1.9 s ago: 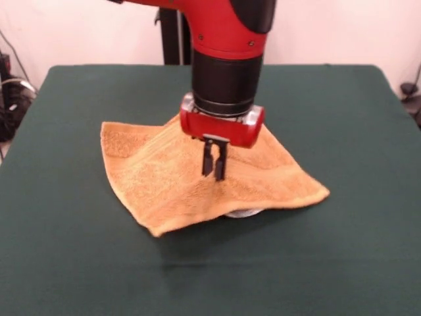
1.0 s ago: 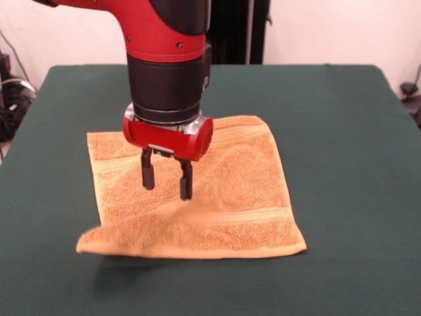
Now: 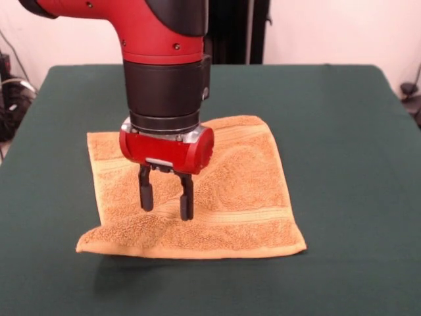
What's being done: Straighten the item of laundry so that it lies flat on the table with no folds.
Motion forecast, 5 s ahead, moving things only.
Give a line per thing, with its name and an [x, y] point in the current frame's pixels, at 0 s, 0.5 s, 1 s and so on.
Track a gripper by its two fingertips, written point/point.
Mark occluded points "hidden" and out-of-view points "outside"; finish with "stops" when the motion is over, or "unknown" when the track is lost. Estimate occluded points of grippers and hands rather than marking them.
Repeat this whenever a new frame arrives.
gripper: [182, 218]/[153, 211] [225, 216]/[194, 209] [307, 213]/[273, 207] [343, 259]/[308, 252] [314, 285]/[283, 277] [281, 263]/[248, 253] [274, 230]/[238, 221] [291, 219]/[253, 210] [317, 226]/[280, 218] [311, 243]/[278, 235] [297, 254]/[266, 246]

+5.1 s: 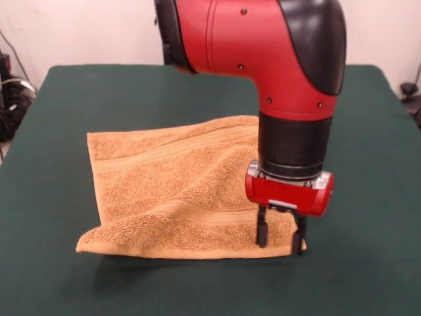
orange towel: [193, 191] [193, 191] [193, 191] [193, 191] [193, 192] [192, 195] [190, 199] [191, 201] [201, 210] [223, 223] [237, 229]
gripper: [289, 257]/[269, 251] [270, 255]/[270, 255] [257, 252]/[256, 252] [279, 253]/[251, 243] [283, 256]/[254, 246] [276, 261]/[254, 253] [262, 260]/[262, 260] [263, 261]/[263, 261] [299, 261]/[299, 261] [358, 268]/[351, 267] [400, 277]/[361, 268]

